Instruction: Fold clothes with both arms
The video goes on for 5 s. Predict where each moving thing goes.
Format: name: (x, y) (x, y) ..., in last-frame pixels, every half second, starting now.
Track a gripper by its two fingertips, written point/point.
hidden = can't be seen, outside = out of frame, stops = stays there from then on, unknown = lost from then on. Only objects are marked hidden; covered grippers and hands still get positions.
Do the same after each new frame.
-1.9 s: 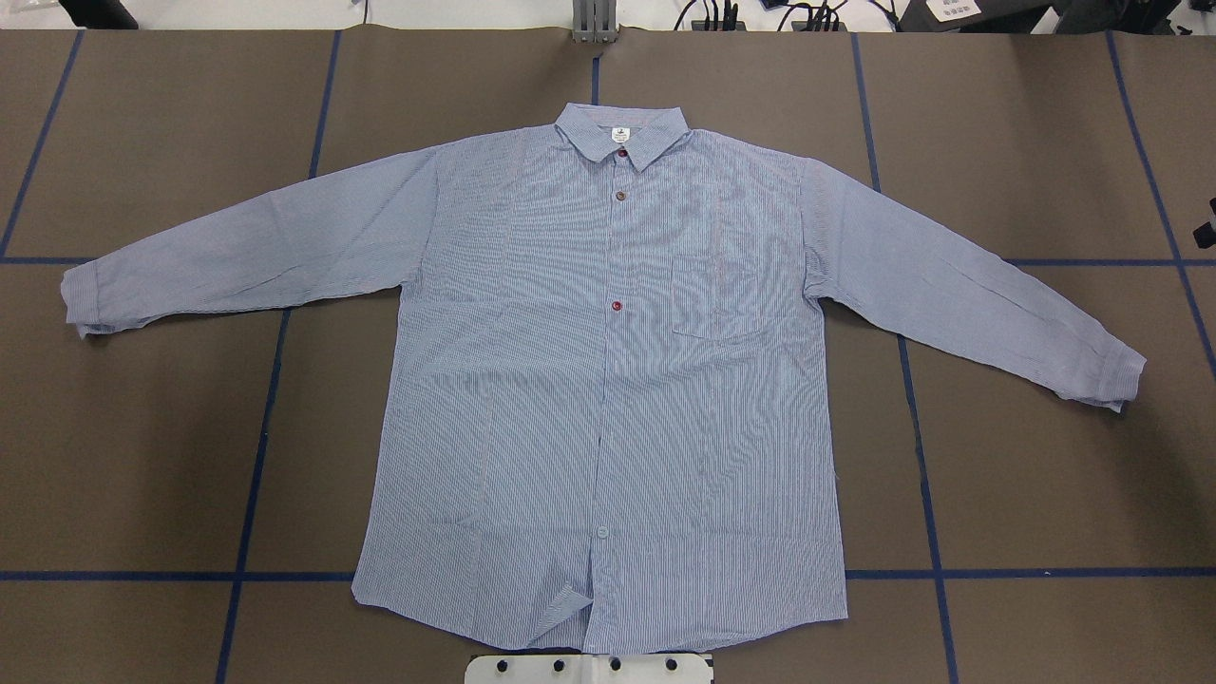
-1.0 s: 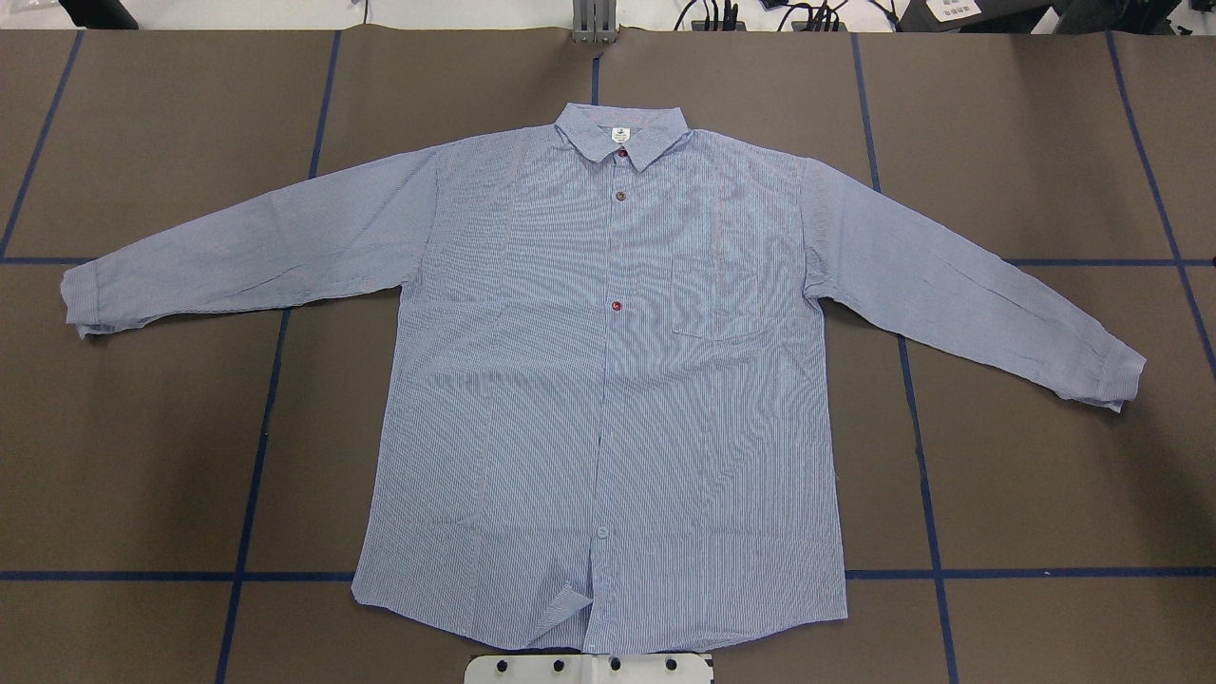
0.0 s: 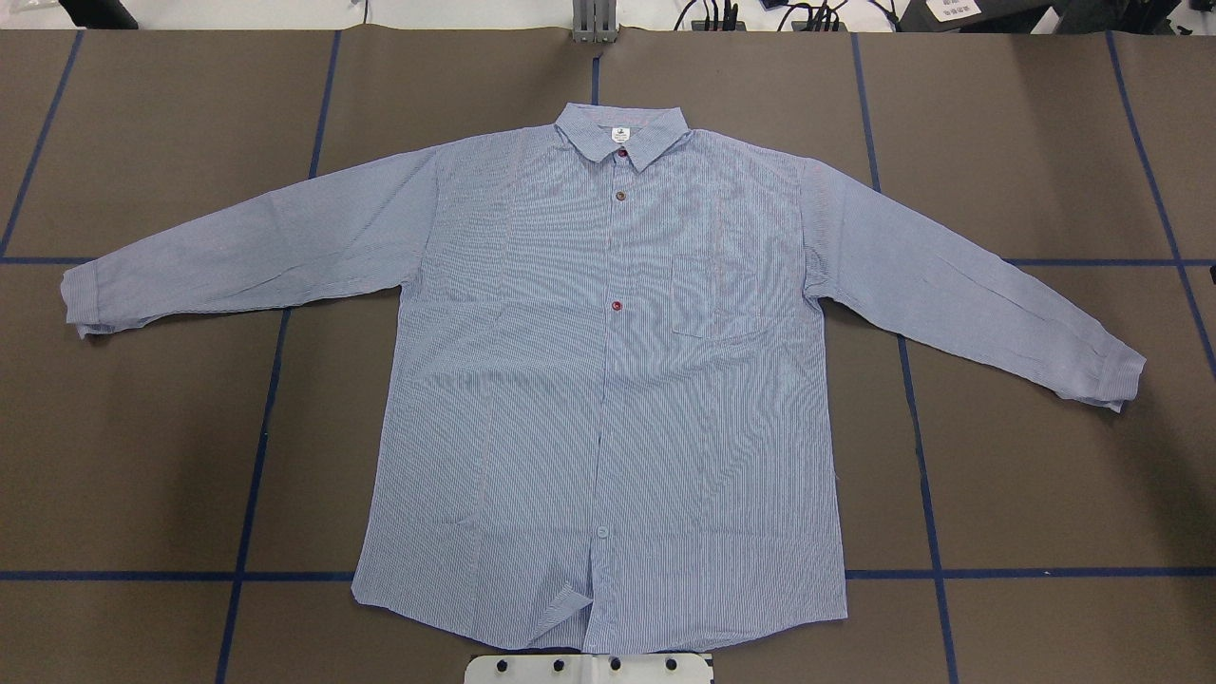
robot's right gripper: (1214, 280)/outside (1198, 296)/outside (1148, 319)/(1209, 350) (1124, 342)/(1184, 370) (1111, 344)/(1168, 370) (1106, 342)/(1159, 366) (1104, 345)/(1153, 367) (1107, 353)/(1139, 368) (1119, 365)/(1119, 365) (1096, 343)/(1097, 343) (984, 244)/(985, 244)

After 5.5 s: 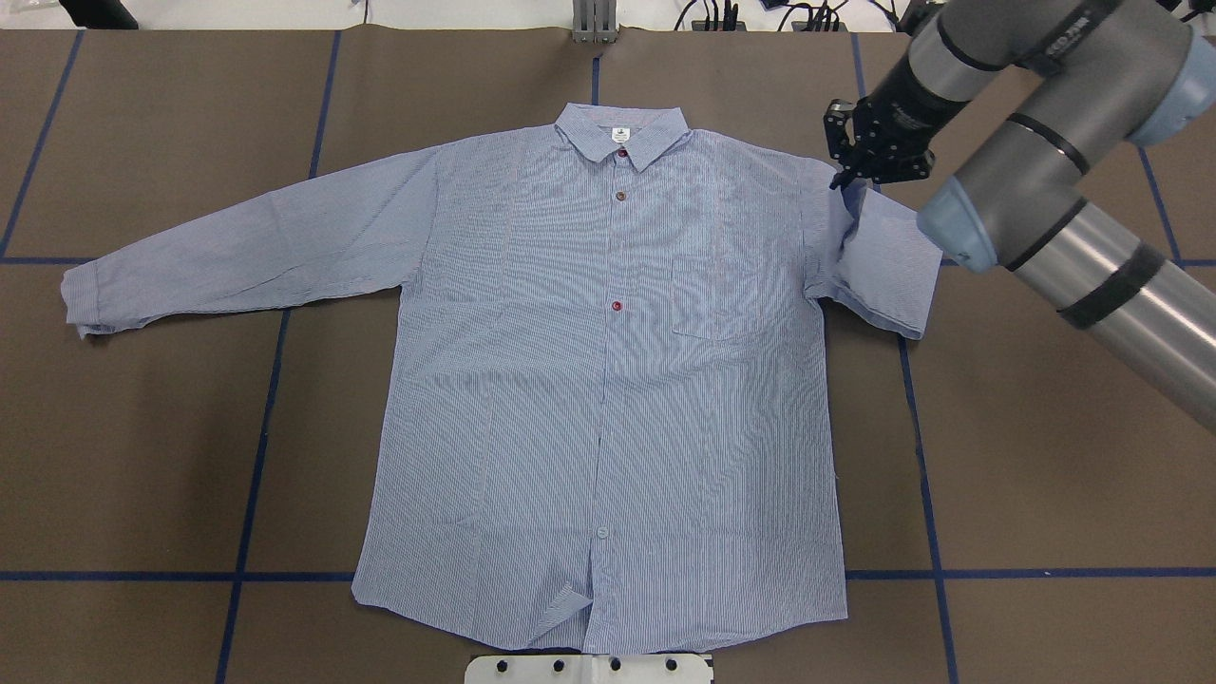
robot's left gripper: outside outside outside outside outside outside outside (16, 251)/(72, 254) (43, 274)/(90, 273) (48, 279)/(89, 278) (53, 281)/(90, 281)
robot's right gripper: (835, 187)/(836, 187) (677, 155)/(678, 155) (568, 161)/(569, 162) (530, 178)/(530, 178) (506, 183)/(513, 187) (455, 157)/(508, 196) (450, 150)/(511, 197) (467, 158)/(527, 206) (468, 163)/(528, 210) (468, 164)/(528, 211) (515, 156)/(574, 205)

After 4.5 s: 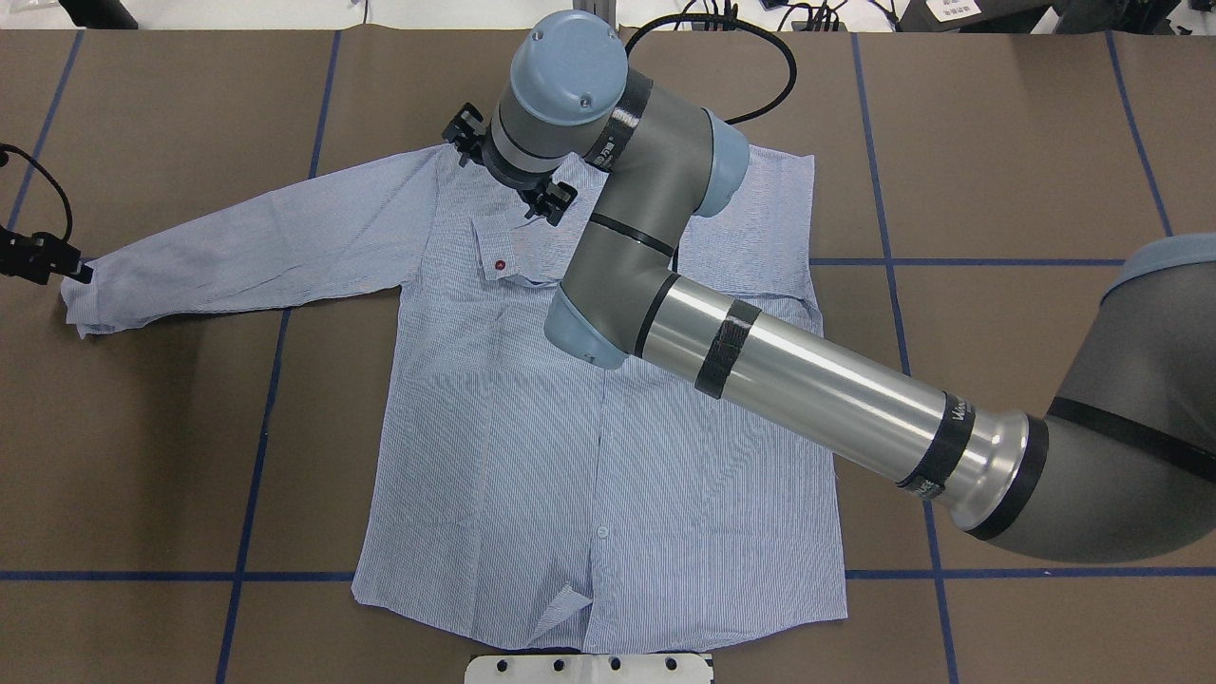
blue striped shirt: (564, 365) (564, 365) (564, 365) (565, 365) (568, 365) (579, 369) (591, 376) (604, 382) stops
robot's left gripper: (48, 279)/(88, 278) (53, 281)/(91, 281) (58, 282)/(89, 282) (64, 284)/(87, 284) (103, 268)/(103, 268) (232, 180)/(232, 180) (437, 151)/(437, 151) (616, 146)/(616, 146) (725, 163)/(725, 163) (751, 187)/(753, 185) (738, 214)/(785, 158)
robot's right gripper: (468, 164)/(528, 211) (510, 157)/(569, 206) (600, 131)/(657, 183) (670, 127)/(726, 179) (728, 120)/(784, 171) (813, 121)/(870, 167) (922, 156)/(981, 188) (988, 195)/(1049, 218) (1008, 205)/(1070, 227) (1012, 208)/(1074, 230) (982, 211)/(1044, 237)

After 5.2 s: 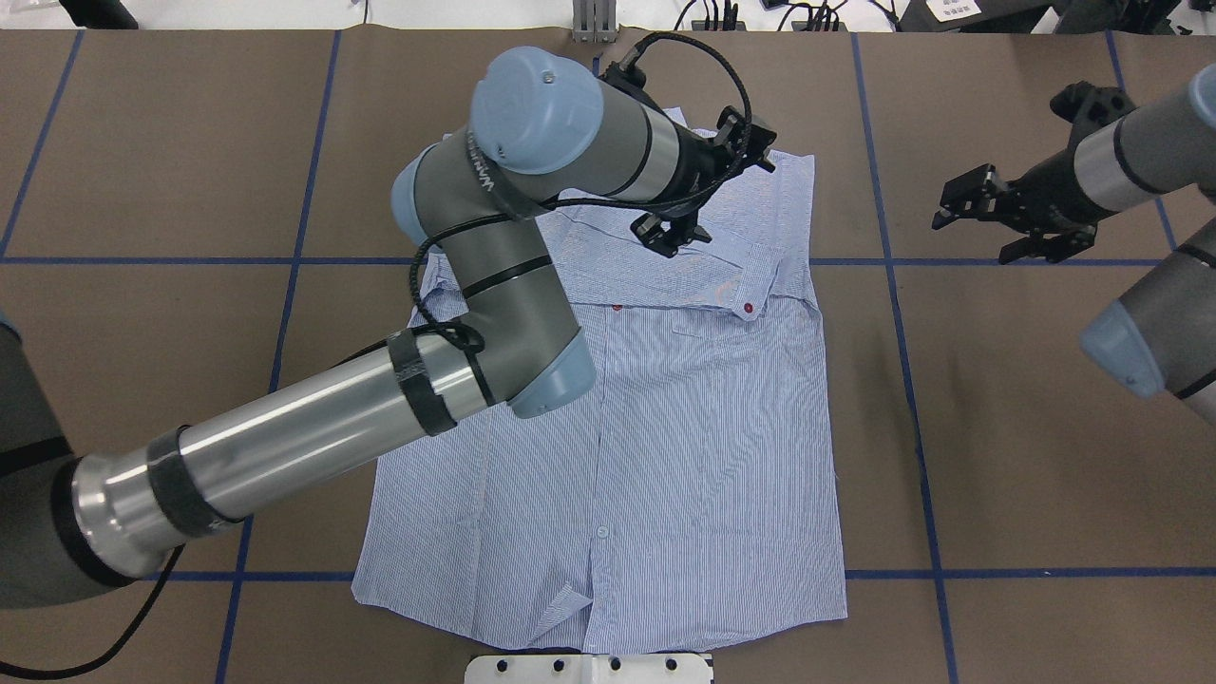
robot's left gripper: (707, 232)/(763, 171) (541, 279)/(602, 237) (435, 307)/(496, 281) (409, 317)/(470, 291) (407, 317)/(467, 291) (406, 318)/(467, 292) (406, 318)/(466, 292) (406, 318)/(466, 292) (405, 318)/(466, 291) (354, 346)/(411, 315) (312, 476)/(369, 439)
robot's right gripper: (935, 225)/(997, 256) (816, 335)/(876, 376) (793, 497)/(851, 542) (809, 567)/(862, 615) (813, 572)/(860, 617) (811, 577)/(857, 621) (812, 586)/(856, 629) (817, 590)/(859, 631) (829, 605)/(838, 614) stops

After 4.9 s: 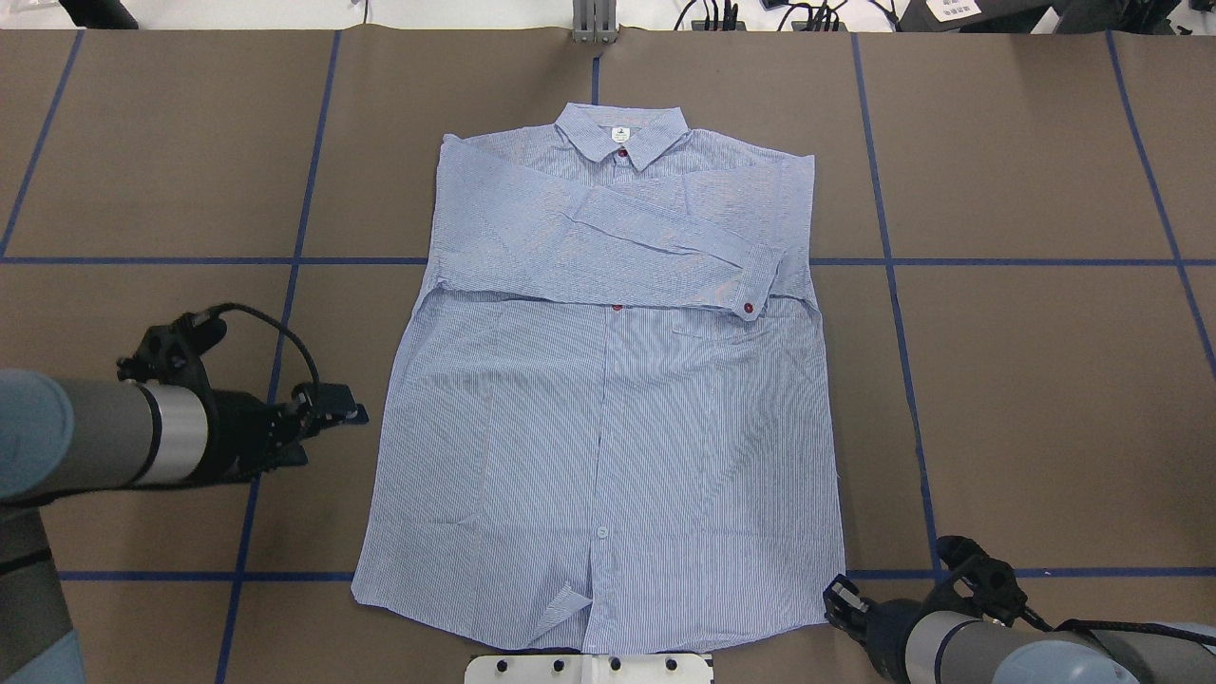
blue striped shirt: (610, 386) (610, 386) (610, 386) (610, 386) (611, 388) (614, 399) (618, 405) (619, 389) (618, 342) (618, 295) (617, 278)
robot's left gripper: (307, 443)/(363, 407) (329, 571)/(383, 534) (339, 603)/(386, 571) (343, 607)/(383, 580) (362, 589)/(363, 588) (373, 612)/(374, 612) (382, 628)/(383, 628) (375, 566)/(376, 565) (390, 419)/(391, 418) (386, 286)/(387, 285) (396, 206)/(396, 205)
robot's right gripper: (832, 611)/(833, 612) (829, 613)/(830, 615) (829, 614)/(830, 615) (830, 614)/(830, 615) (832, 614)/(833, 615) (846, 620)/(847, 621) (878, 621)/(879, 622) (884, 541)/(885, 542) (853, 406)/(854, 408) (838, 303)/(840, 305) (847, 235)/(848, 236)

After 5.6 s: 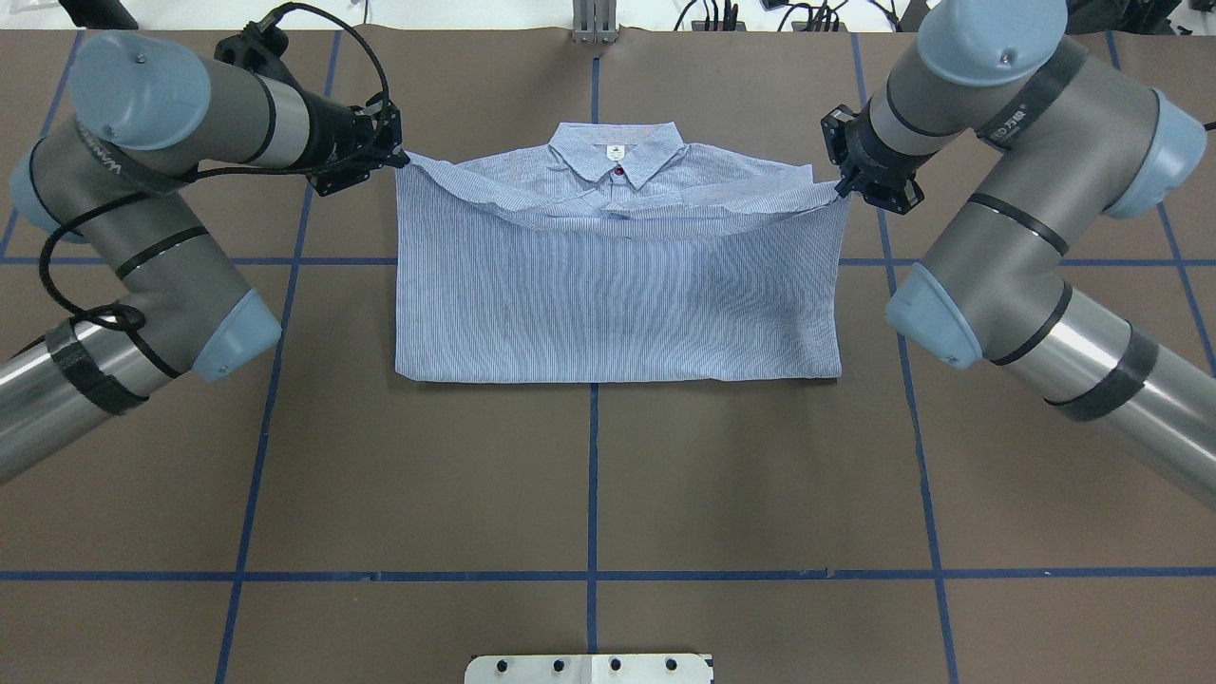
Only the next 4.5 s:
blue striped shirt: (617, 266) (617, 259) (616, 251) (616, 251) (616, 251) (616, 251) (615, 251) (613, 252) (635, 284) (692, 371)
robot's left gripper: (402, 160)/(402, 159) (422, 146)/(423, 145) (417, 137)/(420, 135) (392, 132)/(429, 102) (377, 139)/(423, 102) (371, 141)/(417, 103) (367, 142)/(413, 104) (364, 142)/(410, 104) (357, 142)/(402, 105) (352, 141)/(396, 102)
robot's right gripper: (843, 190)/(844, 191) (825, 185)/(826, 186) (804, 180)/(806, 183) (778, 131)/(817, 170) (809, 178)/(858, 228) (807, 306)/(859, 351) (798, 337)/(847, 379) (811, 357)/(822, 368) (826, 402)/(827, 403) (843, 582)/(844, 583)

